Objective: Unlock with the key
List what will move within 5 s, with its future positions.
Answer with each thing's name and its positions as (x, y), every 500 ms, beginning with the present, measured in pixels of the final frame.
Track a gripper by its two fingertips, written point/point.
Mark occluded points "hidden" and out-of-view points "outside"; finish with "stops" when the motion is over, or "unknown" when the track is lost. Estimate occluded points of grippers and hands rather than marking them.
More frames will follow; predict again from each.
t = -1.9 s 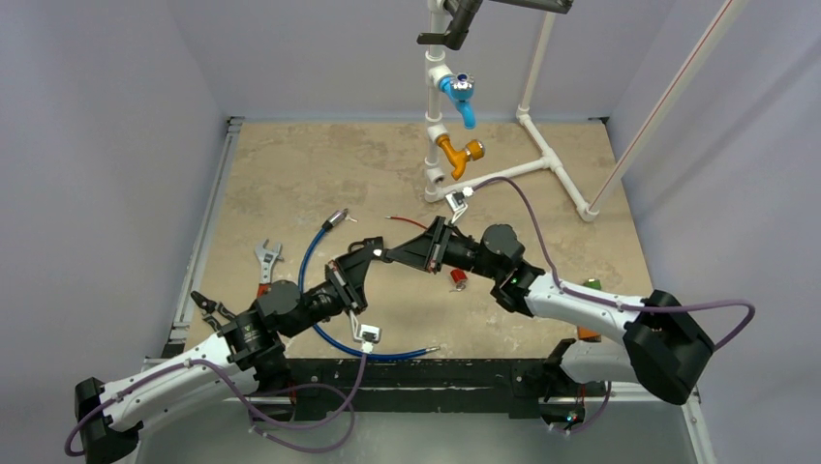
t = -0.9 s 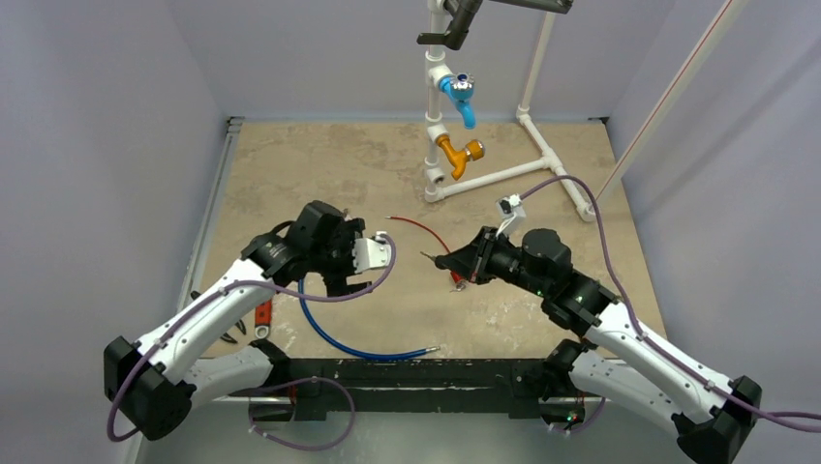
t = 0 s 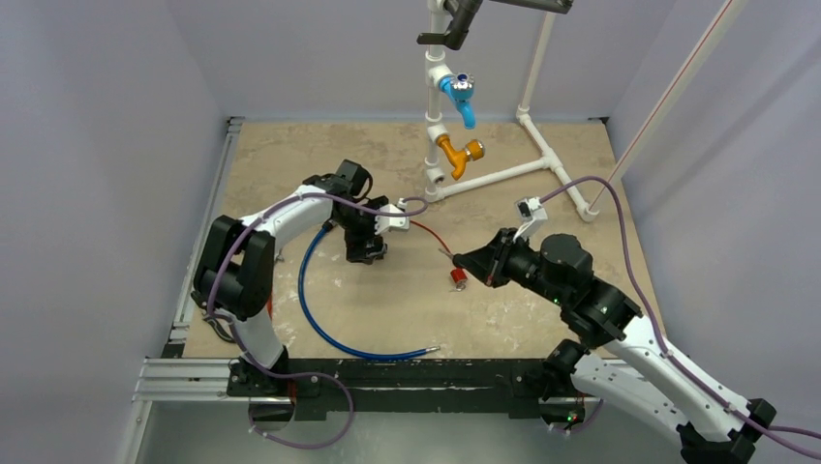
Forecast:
black padlock: (368, 249) (369, 252) (374, 270) (332, 311) (328, 332) (364, 317) (375, 329) (377, 329) (375, 333) (370, 337) (364, 341)
small key with black head: (452, 258) (446, 246) (463, 232) (449, 228) (444, 237) (444, 254) (451, 269) (447, 291) (444, 297) (432, 310) (417, 326)
robot's left gripper: (374, 232)/(373, 263) (372, 239)/(370, 265) (377, 260)/(374, 277) (342, 252)/(338, 277) (333, 315)/(324, 341) (382, 306)/(368, 325) (385, 335)/(369, 350) (387, 324)/(371, 341) (381, 331)/(365, 349) (374, 332)/(361, 350) (364, 342)/(351, 359)
robot's right gripper: (459, 258)/(459, 258) (455, 247)/(455, 247) (468, 233)/(468, 233) (468, 215)/(468, 215) (454, 237)/(454, 237) (454, 258)/(454, 258) (463, 271)/(463, 271) (459, 290)/(459, 290) (455, 297)/(455, 297) (460, 294)/(460, 294) (418, 317)/(418, 317)

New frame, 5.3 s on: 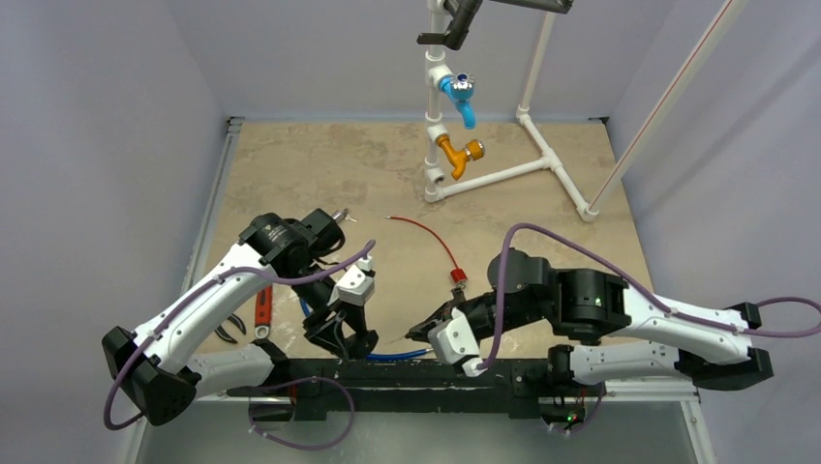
small key with black head: (407, 337) (401, 338) (395, 339) (389, 340) (387, 340) (386, 340) (386, 340) (385, 340) stops
robot's right gripper: (411, 334)/(411, 334) (398, 336)/(398, 336) (392, 335)/(392, 335) (391, 337)/(391, 337) (387, 337)/(387, 337) (387, 338)/(387, 338) (387, 340)/(387, 340) (385, 342)/(385, 342) (382, 342)/(382, 342) (386, 341)/(386, 341) (380, 344)/(380, 344)

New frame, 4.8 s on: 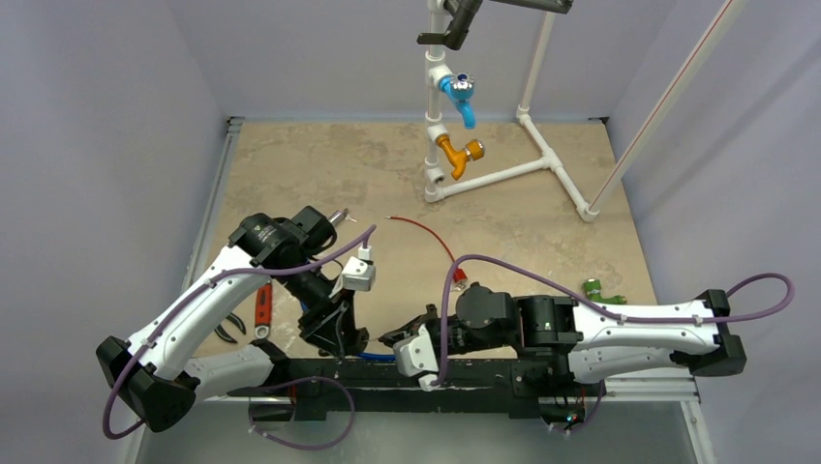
black padlock: (351, 340) (348, 337) (356, 335) (362, 330) (374, 314) (388, 303) (391, 310) (391, 312) (386, 315) stops
small key with black head: (381, 340) (375, 338) (370, 349) (392, 343) (414, 324) (434, 301) (445, 291) (450, 289) stops
robot's left gripper: (353, 341)/(346, 357) (349, 337)/(342, 355) (365, 326)/(353, 345) (367, 328)/(352, 349) (390, 294)/(382, 314) (398, 290)/(395, 309) (407, 303)/(403, 321) (410, 306)/(404, 325) (402, 293)/(399, 328) (402, 276)/(403, 314) (395, 295)/(382, 332)
robot's right gripper: (384, 343)/(384, 343) (374, 345)/(374, 345) (364, 357)/(364, 357) (388, 343)/(388, 343) (411, 324)/(411, 324) (431, 300)/(431, 300) (441, 289)/(441, 289) (448, 285)/(448, 285) stops

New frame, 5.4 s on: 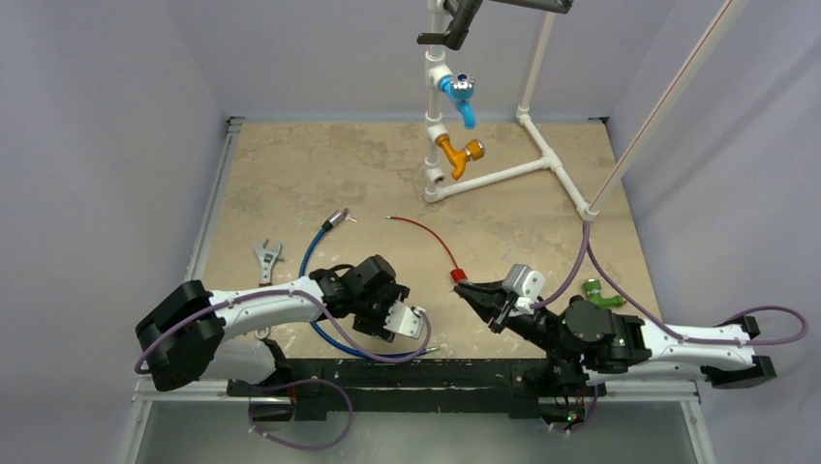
black padlock: (389, 317) (396, 307) hidden hidden hidden (394, 302) (394, 302) (395, 301) hidden hidden hidden
small key with black head: (457, 288) (458, 288) (465, 285) (444, 285) (415, 285) (395, 285) (402, 292) (417, 305) hidden hidden hidden
robot's left gripper: (390, 300)/(382, 324) (395, 312)/(395, 312) (401, 297)/(395, 317) (415, 225)/(420, 258) (414, 275)/(403, 318) (402, 295)/(401, 300) (392, 298)/(392, 298) (376, 297)/(376, 297) stops
robot's right gripper: (454, 287)/(454, 287) (455, 287)/(455, 287) (463, 283)/(463, 283) (458, 280)/(458, 280) (418, 277)/(418, 277) (395, 279)/(395, 279) (388, 296)/(396, 275) (389, 304)/(396, 258) (371, 316)/(373, 296) (374, 305)/(377, 283) (375, 297)/(375, 297)

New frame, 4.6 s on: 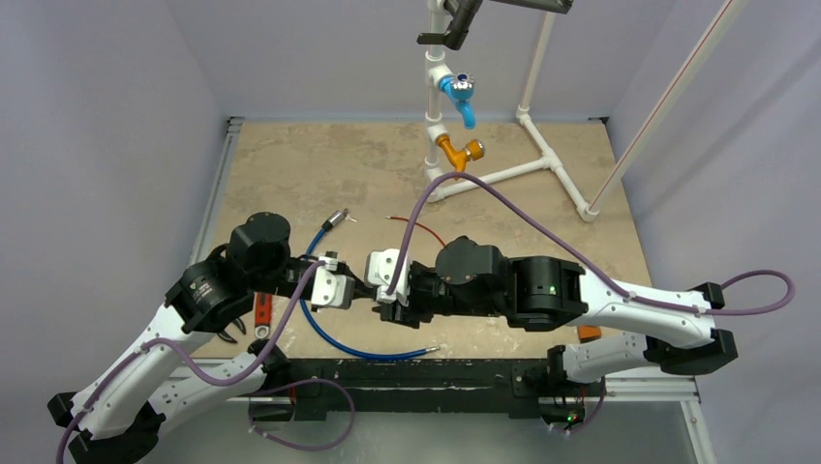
black padlock: hidden hidden (395, 301) (398, 301) hidden hidden (400, 287) (393, 300) (392, 311) (390, 320) (391, 322)
small key with black head: hidden hidden (422, 304) (454, 293) (475, 285) (490, 278) (486, 279) (442, 302) (434, 306) (424, 314) (425, 319)
robot's left gripper: (375, 296)/(375, 296) (375, 299)/(375, 299) (381, 270)/(375, 320) (398, 277)/(386, 316) (410, 284)/(396, 316) (408, 298)/(402, 311) (406, 286)/(399, 302) (401, 302)/(395, 314) (395, 317)/(385, 331) (396, 324)/(385, 338) (396, 323)/(385, 338)
robot's right gripper: (374, 306)/(376, 287) (375, 297)/(375, 297) (414, 299)/(414, 299) (450, 294)/(450, 294) (478, 283)/(478, 283) (493, 276)/(493, 276) (485, 278)/(485, 278) (444, 305)/(444, 305) (430, 306)/(430, 306) (423, 314)/(423, 314) (423, 322)/(423, 322)

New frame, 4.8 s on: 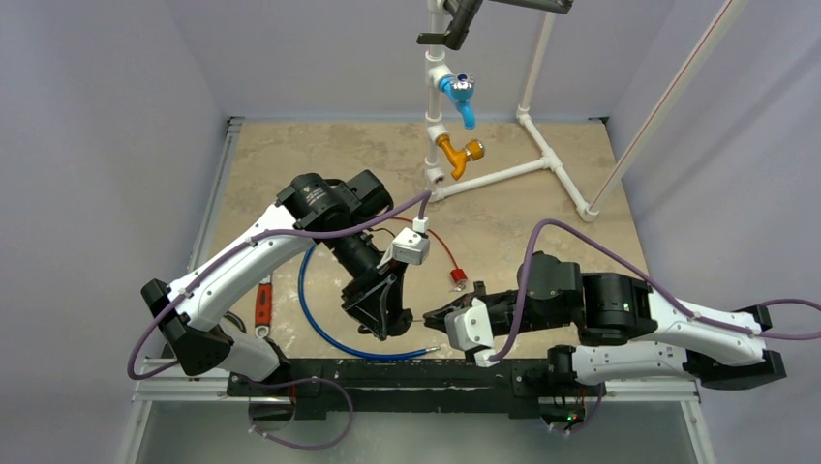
black padlock: (391, 322) (390, 322) (388, 322) (386, 321) (381, 319) (378, 322) (376, 327) (376, 331) (379, 331) (380, 330) (383, 326)
small key with black head: (426, 319) (422, 320) (418, 320) (415, 320) (412, 320) (410, 323) (407, 329) (405, 333) (407, 334) (409, 333) (414, 326)
robot's left gripper: (396, 323)/(385, 338) (395, 323)/(385, 338) (394, 323)/(384, 338) (391, 321)/(381, 336) (386, 319)/(376, 335) (385, 320)/(375, 335) (383, 328)/(372, 345) (381, 328)/(369, 346) (384, 330)/(371, 347) stops
robot's right gripper: (424, 320)/(424, 320) (421, 324)/(421, 324) (417, 322)/(417, 322) (413, 322)/(413, 322) (411, 324)/(411, 324) (406, 328)/(406, 328) (403, 336)/(403, 336) (400, 338)/(400, 338) (402, 337)/(402, 337) (406, 335)/(406, 335) (413, 328)/(413, 328)

